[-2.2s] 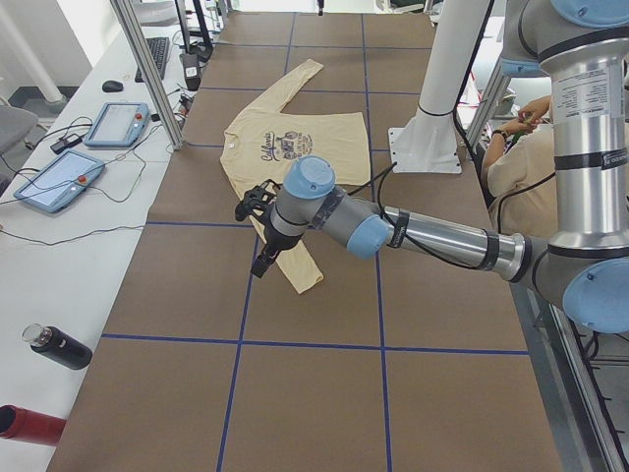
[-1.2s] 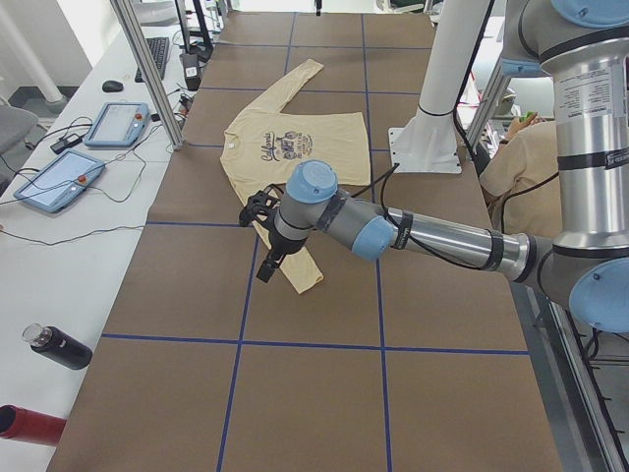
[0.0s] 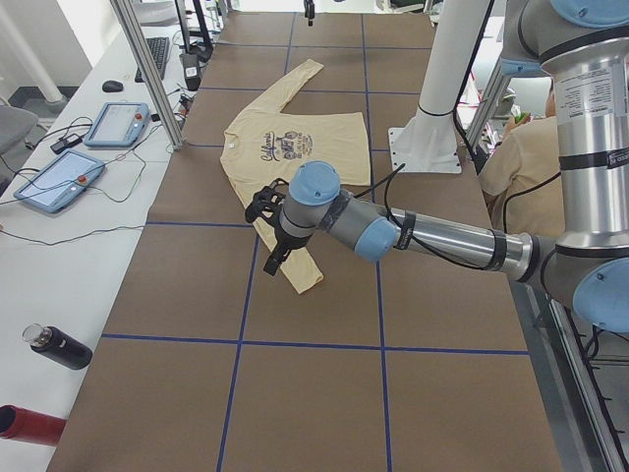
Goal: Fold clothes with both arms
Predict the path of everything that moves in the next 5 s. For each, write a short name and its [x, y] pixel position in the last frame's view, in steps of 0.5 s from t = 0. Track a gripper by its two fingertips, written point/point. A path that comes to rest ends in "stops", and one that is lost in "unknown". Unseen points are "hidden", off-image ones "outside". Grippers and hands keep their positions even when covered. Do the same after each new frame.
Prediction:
robot's left gripper: [272, 269]/[291, 242] [272, 269]/[291, 242] [271, 267]/[291, 240] [271, 265]/[291, 238] [271, 264]/[291, 238] [272, 264]/[291, 237] [273, 260]/[293, 233] [273, 249]/[294, 223] [271, 247]/[293, 222] [269, 244]/[289, 218] [269, 250]/[282, 223]
robot's right gripper: [310, 27]/[307, 19] [299, 43]/[298, 35] [298, 53]/[302, 47] [303, 60]/[308, 54] [306, 63]/[311, 57] [309, 63]/[310, 62] [307, 61]/[307, 61] [285, 72]/[286, 72] [266, 109]/[267, 109] [262, 139]/[262, 139] [268, 157]/[269, 156]

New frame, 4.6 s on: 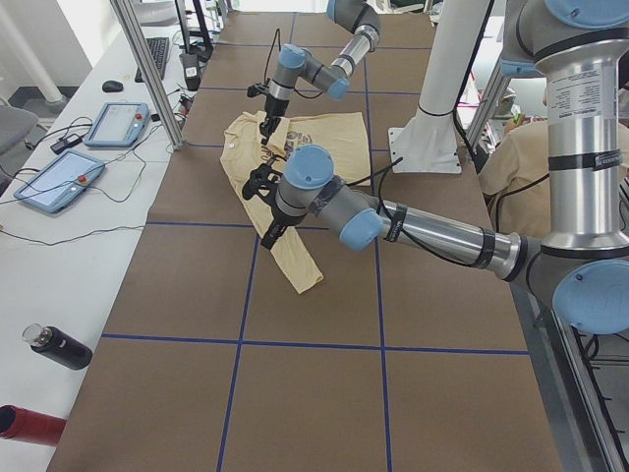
pale yellow long-sleeve shirt: [288, 164] [288, 164] [288, 164] [288, 164] [288, 164] [288, 164] [288, 164] [288, 163] [289, 160] [289, 155] [290, 151]
robot's left gripper: [269, 243]/[288, 216] [269, 255]/[281, 228] [277, 279]/[288, 254] [286, 298]/[293, 278] [294, 296]/[298, 280] [297, 297]/[302, 283] [299, 295]/[302, 283] [303, 284]/[303, 284] [297, 227]/[297, 226] [285, 141]/[285, 141] [291, 95]/[291, 95]
robot's right gripper: [264, 144]/[264, 144] [267, 159]/[270, 156] [262, 157]/[272, 150] [263, 153]/[273, 145] [263, 152]/[273, 145] [264, 152]/[274, 145] [265, 152]/[275, 145] [265, 152]/[275, 145] [271, 127]/[279, 121] [277, 87]/[283, 81] [279, 70]/[283, 64]

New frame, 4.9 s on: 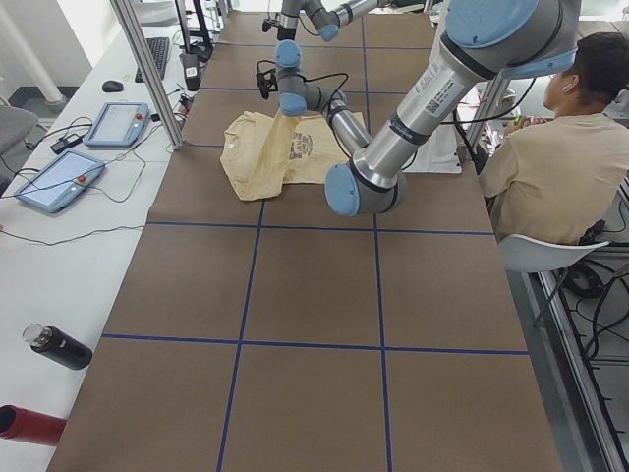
robot's left gripper: [287, 102]/[287, 102] [302, 92]/[302, 92] [299, 92]/[299, 92] [291, 98]/[287, 81] [285, 124]/[282, 103] [285, 129]/[283, 107] [285, 129]/[283, 107] [285, 129]/[283, 107] [286, 131]/[283, 109] [313, 154]/[309, 133] [354, 177]/[348, 161]
robot's right gripper: [279, 72]/[283, 66] [279, 69]/[284, 62] [280, 68]/[284, 61] [288, 77]/[295, 71] [323, 104]/[332, 99] [347, 114]/[357, 108] [352, 117]/[363, 110] [353, 116]/[362, 111] [357, 115]/[358, 114] stops

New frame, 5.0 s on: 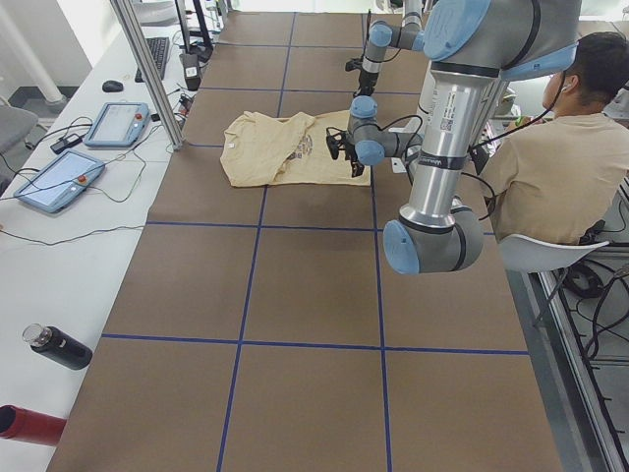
pale yellow long-sleeve shirt: [293, 149] [293, 149] [293, 149] [293, 149] [293, 149] [294, 148] [297, 146] [302, 144] [290, 144] [281, 145] [278, 147]
robot's left gripper: [354, 177]/[348, 161] [370, 187]/[363, 173] [373, 188]/[367, 176] [373, 188]/[367, 177] [372, 187]/[367, 178] [370, 178]/[370, 178] [376, 156]/[376, 156] [370, 145]/[370, 145] [308, 155]/[308, 154] [268, 155]/[268, 155] [250, 168]/[250, 168]
robot's right gripper: [359, 111]/[359, 111] [359, 111]/[359, 111] [359, 110]/[359, 110] [359, 110]/[359, 110] [359, 110]/[359, 110] [359, 109]/[359, 109] [363, 91]/[364, 91] [358, 77]/[358, 77] [311, 84]/[312, 84] [274, 91]/[274, 91] [258, 104]/[258, 104]

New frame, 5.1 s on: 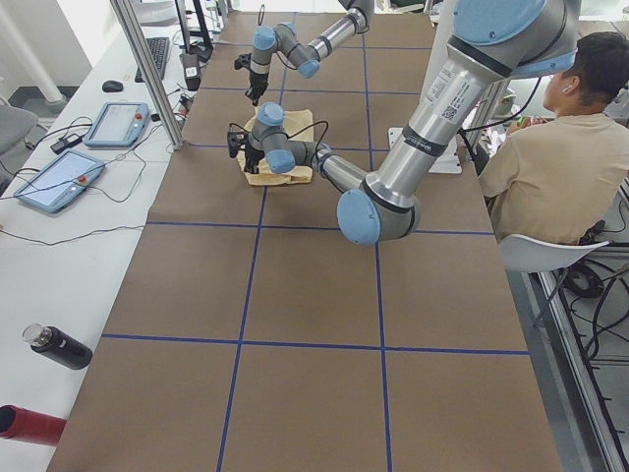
pale yellow long-sleeve shirt: [278, 147] [278, 148] [278, 148] [278, 148] [278, 148] [278, 148] [278, 148] [280, 147] [287, 143] [295, 138] [304, 134]
robot's left gripper: [247, 171]/[247, 171] [242, 176]/[242, 176] [241, 179]/[241, 172] [238, 178]/[237, 167] [236, 184]/[236, 173] [238, 188]/[237, 177] stops
robot's right gripper: [256, 106]/[256, 106] [252, 107]/[252, 107] [248, 109]/[253, 105] [254, 104]/[263, 98] [284, 107]/[296, 102] [300, 117]/[312, 112] [303, 115]/[314, 111] [307, 114]/[310, 113] [308, 111]/[308, 111] [320, 98]/[320, 98] [357, 102]/[357, 102]

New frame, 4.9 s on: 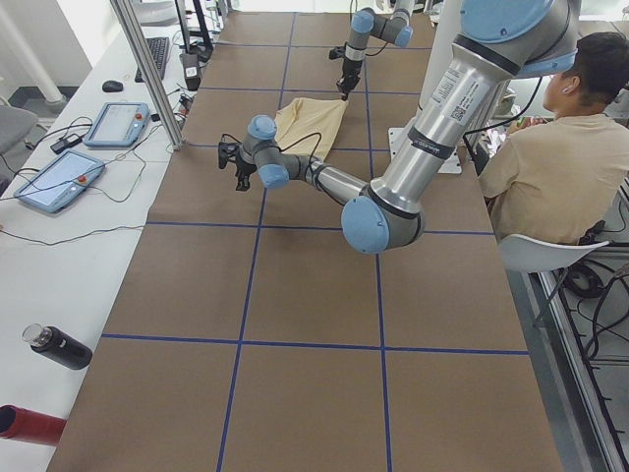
pale yellow long-sleeve shirt: [301, 135] [314, 133] [325, 131] [325, 131] [325, 131] [325, 131] [325, 131] [325, 131] [321, 134] [317, 137] [314, 140]
robot's left gripper: [239, 190]/[238, 177] [242, 184]/[242, 170] [278, 171]/[276, 155] [313, 169]/[308, 153] [324, 170]/[320, 156] [323, 167]/[320, 158] [320, 170]/[318, 162] [319, 172]/[316, 165] [317, 167]/[317, 167] [293, 165]/[293, 164] [252, 163]/[252, 163]
robot's right gripper: [344, 101]/[344, 101] [382, 106]/[387, 102] [349, 95]/[363, 90] [302, 85]/[315, 79] [293, 82]/[305, 75] [292, 83]/[305, 76] [293, 84]/[305, 76] [293, 84]/[306, 77] [294, 85]/[306, 77] [296, 88]/[308, 80] [310, 104]/[321, 96]

